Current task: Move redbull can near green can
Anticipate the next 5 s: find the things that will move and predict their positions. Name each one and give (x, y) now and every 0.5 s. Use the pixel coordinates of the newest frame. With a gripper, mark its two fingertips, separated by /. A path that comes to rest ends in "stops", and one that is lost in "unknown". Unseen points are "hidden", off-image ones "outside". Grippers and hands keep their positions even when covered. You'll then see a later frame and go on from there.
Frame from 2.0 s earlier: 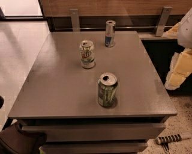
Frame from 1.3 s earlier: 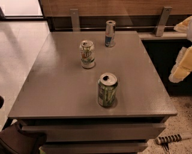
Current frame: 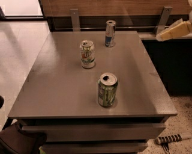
blue and silver Red Bull can: (110, 34) (110, 34) (110, 34) (110, 34) (110, 34) (110, 34) (110, 34) (110, 34) (109, 34) (108, 34) (106, 35)
white robot gripper with yellow fingers: (157, 38)/(188, 0) (154, 38)/(184, 1) (142, 39)/(169, 8) (131, 40)/(154, 15) (123, 42)/(145, 21) (115, 44)/(135, 24) (110, 44)/(130, 25) (107, 41)/(124, 25) (103, 39)/(117, 26) (100, 36)/(112, 27) (100, 35)/(109, 28)

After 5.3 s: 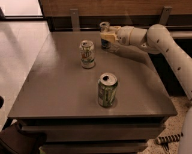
blue and silver Red Bull can: (105, 35) (106, 33) (107, 27) (114, 21) (122, 19) (132, 24) (139, 34) (143, 47) (148, 59) (147, 69) (145, 75)
white robot gripper with yellow fingers: (100, 35)/(108, 29) (101, 33)/(108, 26) (102, 26)/(110, 20) (108, 20)/(118, 13) (116, 18)/(127, 11) (125, 22)/(137, 16) (132, 32)/(144, 26) (137, 45)/(150, 39) (142, 57)/(155, 53) (140, 66)/(154, 62) (138, 73)/(152, 68)

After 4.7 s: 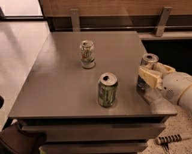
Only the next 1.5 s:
blue and silver Red Bull can: (146, 72) (144, 76) (142, 78) (142, 78)
white robot gripper with yellow fingers: (140, 69)/(153, 65) (137, 75)/(151, 70) (135, 77)/(150, 72) (134, 78)/(150, 72)

